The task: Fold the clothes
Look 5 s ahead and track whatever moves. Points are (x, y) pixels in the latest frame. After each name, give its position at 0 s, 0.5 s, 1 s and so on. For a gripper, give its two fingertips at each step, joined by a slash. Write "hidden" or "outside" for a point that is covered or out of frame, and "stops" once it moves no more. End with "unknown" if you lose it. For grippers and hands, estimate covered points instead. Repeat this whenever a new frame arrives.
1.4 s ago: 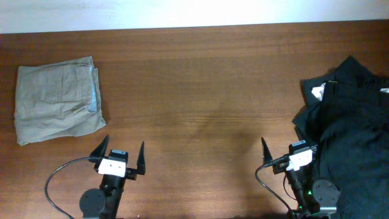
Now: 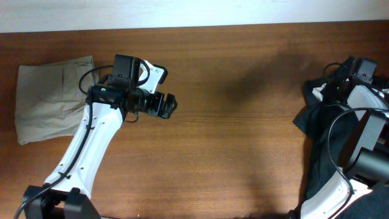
black shorts: (355, 135) (353, 135) (343, 130) (343, 132) (325, 129) (248, 115) (223, 121) (185, 102) (155, 86) stops
white shirt with dark sleeves: (357, 143) (357, 143) (357, 143) (357, 143) (358, 142) (360, 140) (354, 146) (348, 143) (344, 141) (350, 140) (355, 139)
robot's left gripper: (151, 96)/(176, 105) (151, 96)/(176, 105) (103, 79)/(136, 83) (103, 79)/(136, 83) (110, 83)/(140, 86) (25, 58)/(80, 59) (152, 64)/(170, 72) (190, 92)/(190, 93) (103, 70)/(114, 70) (76, 37)/(103, 37) (71, 44)/(104, 43)
robot's right gripper: (329, 91)/(339, 100) (346, 73)/(346, 73) (198, 86)/(202, 85) (286, 95)/(304, 101) (294, 113)/(295, 113) (136, 131)/(149, 121) (286, 63)/(305, 68) (289, 72)/(308, 76) (275, 88)/(294, 91) (374, 136)/(383, 147) (289, 77)/(304, 84)

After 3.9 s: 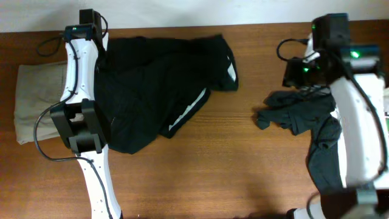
black shorts: (155, 86) (154, 86) (152, 86) (152, 86) (152, 86) (166, 93) (181, 99) (194, 105) (203, 111) (195, 118) (188, 126)
white shirt with dark sleeves: (343, 141) (349, 140) (354, 139) stops
robot's left gripper: (103, 69)/(108, 69) (84, 43)/(107, 43) (74, 47)/(105, 46) (66, 43)/(103, 42) (66, 43)/(103, 42) (65, 43)/(105, 42) (67, 52)/(107, 52) (120, 141)/(146, 137) (134, 151)/(157, 146) (132, 158)/(132, 158) (111, 142)/(120, 136)
robot's right gripper: (285, 79)/(304, 83) (335, 131)/(336, 131) (333, 90)/(345, 103) (174, 125)/(184, 122) (164, 131)/(173, 127) (237, 121)/(237, 121) (267, 111)/(287, 111) (272, 144)/(280, 149) (303, 148)/(303, 148) (301, 161)/(305, 163) (261, 95)/(272, 98)

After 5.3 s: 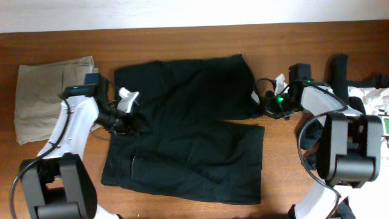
black shorts: (185, 129) (198, 137) (198, 137) (198, 137) (198, 137) (198, 137) (198, 136) (198, 135) (198, 135) (192, 129) (182, 120)
robot's left gripper: (143, 131)/(152, 130) (161, 150)/(174, 154) (161, 150)/(175, 155) (161, 148)/(175, 153) (161, 147)/(177, 152) (161, 145)/(177, 151) (165, 133)/(182, 139) (148, 112)/(167, 116) (138, 89)/(151, 92) (154, 80)/(154, 80) (129, 71)/(134, 70)
robot's right gripper: (258, 110)/(258, 110) (273, 92)/(282, 94) (278, 52)/(289, 57) (254, 60)/(254, 60) (245, 63)/(254, 66) (277, 44)/(282, 47) (255, 64)/(256, 64) (269, 76)/(275, 78) (262, 86)/(272, 88) (255, 97)/(262, 99) (248, 112)/(257, 113)

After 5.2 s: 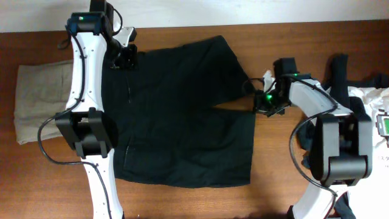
black shorts: (179, 117) (197, 115) (208, 116) (209, 116) (210, 117) (204, 117) (187, 117) (181, 116) (182, 111) stops
robot's left gripper: (133, 69)/(140, 68) (146, 77)/(153, 78) (136, 111)/(148, 113) (139, 120)/(140, 120) (132, 120)/(144, 120) (124, 114)/(124, 114) (122, 115)/(123, 115) (115, 119)/(125, 117) (103, 120)/(118, 118) (121, 178)/(135, 170) (131, 183)/(131, 183)
robot's right gripper: (255, 110)/(255, 110) (267, 108)/(276, 112) (293, 115)/(294, 116) (281, 132)/(287, 134) (287, 129)/(298, 134) (282, 138)/(291, 142) (251, 160)/(263, 162) (247, 180)/(260, 182) (252, 156)/(252, 156) (256, 144)/(256, 144) (263, 148)/(263, 148)

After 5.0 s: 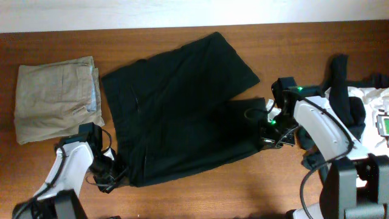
black shorts: (179, 111) (186, 96) (180, 91) (190, 95) (201, 99) (210, 111) (198, 114) (215, 111) (219, 112) (219, 113) (216, 117)
robot's left gripper: (132, 183)/(132, 183) (99, 116)/(99, 116) (82, 105)/(107, 90) (111, 118)/(137, 109) (123, 115)/(147, 108) (149, 124)/(149, 124) (123, 99)/(141, 95) (129, 96)/(143, 93) (151, 107)/(151, 107) (179, 109)/(179, 109) (182, 104)/(182, 104)
robot's right gripper: (260, 146)/(260, 146) (259, 62)/(260, 62) (248, 56)/(269, 65) (248, 96)/(248, 96) (270, 86)/(283, 88) (279, 114)/(288, 117) (245, 72)/(255, 72) (269, 76)/(269, 76) (278, 103)/(278, 103) (257, 110)/(259, 110) (266, 125)/(268, 126)

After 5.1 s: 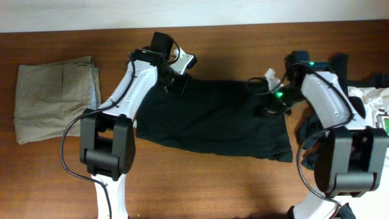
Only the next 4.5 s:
black shorts: (215, 118) (219, 125) (221, 128) (213, 133) (212, 134) (203, 127) (177, 117) (181, 121) (184, 123) (187, 124)
robot's left gripper: (190, 89)/(191, 89) (166, 71)/(170, 71) (176, 139)/(178, 139) (145, 121)/(158, 120) (136, 132)/(154, 127) (133, 117)/(134, 116) (175, 109)/(194, 115) (171, 96)/(171, 96) (156, 121)/(158, 121) (148, 119)/(151, 119)
robot's right gripper: (255, 115)/(256, 115) (239, 163)/(240, 163) (250, 115)/(250, 115) (263, 112)/(263, 112) (226, 134)/(227, 134) (235, 131)/(235, 131) (251, 116)/(251, 116) (250, 112)/(250, 112) (211, 110)/(211, 110) (229, 109)/(229, 109)

